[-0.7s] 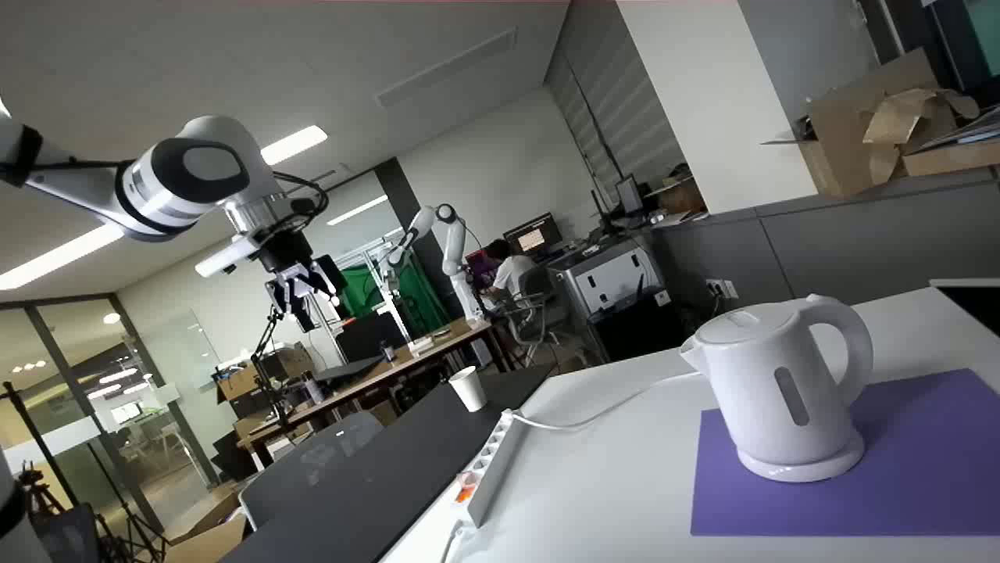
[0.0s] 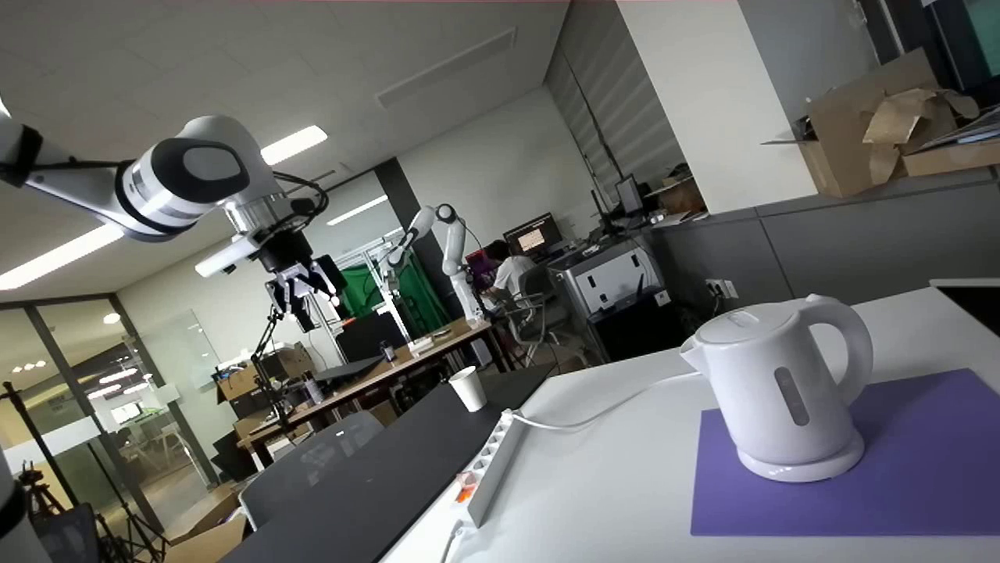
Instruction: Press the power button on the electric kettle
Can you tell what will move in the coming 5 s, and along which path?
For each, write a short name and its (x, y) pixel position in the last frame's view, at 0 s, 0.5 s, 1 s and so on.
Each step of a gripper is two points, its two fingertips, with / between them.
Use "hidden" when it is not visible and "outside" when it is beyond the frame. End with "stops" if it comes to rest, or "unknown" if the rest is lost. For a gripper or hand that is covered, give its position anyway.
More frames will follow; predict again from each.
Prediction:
gripper: (344, 317)/(311, 329) (345, 317)/(312, 329) (416, 272)/(386, 286) (477, 249)/(444, 263) (474, 250)/(440, 264) (504, 230)/(471, 249) (663, 183)/(633, 201) (753, 188)/(745, 191) (777, 209)/(777, 209) (781, 214)/(780, 214) (816, 256)/(815, 256)

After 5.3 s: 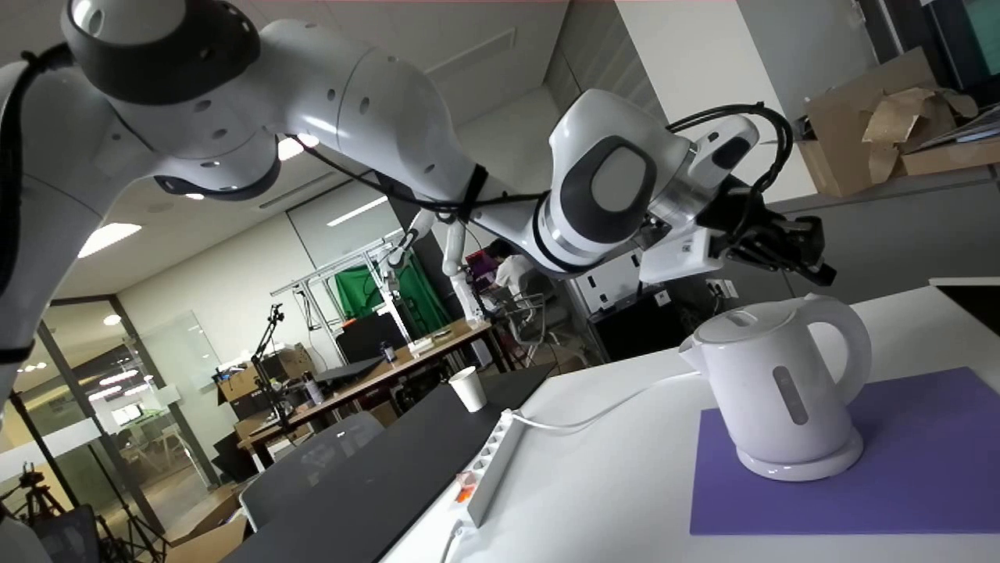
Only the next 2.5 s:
gripper: (828, 277)/(828, 277) (823, 276)/(822, 276) (832, 288)/(832, 288) (827, 288)/(827, 288) (808, 287)/(808, 287) (783, 260)/(783, 260)

